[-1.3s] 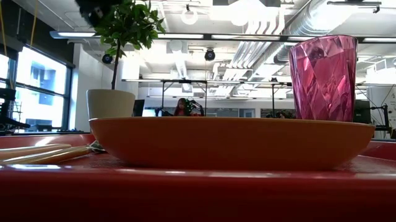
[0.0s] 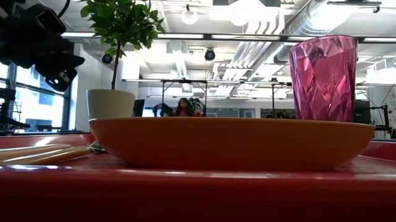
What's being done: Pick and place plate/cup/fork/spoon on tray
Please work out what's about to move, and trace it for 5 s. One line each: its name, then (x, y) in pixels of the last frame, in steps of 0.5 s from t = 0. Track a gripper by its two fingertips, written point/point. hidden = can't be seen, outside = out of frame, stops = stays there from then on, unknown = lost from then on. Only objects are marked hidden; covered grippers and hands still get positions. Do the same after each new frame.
robot's left gripper: (82, 60)/(72, 48) (82, 58)/(74, 44) (88, 49)/(80, 35) (96, 63)/(91, 53) (100, 75)/(99, 69) stops
robot's right gripper: outside outside/(308, 11) (309, 34)/(304, 43) (300, 48)/(297, 55) (294, 69)/(294, 74) (294, 77)/(295, 81) stops

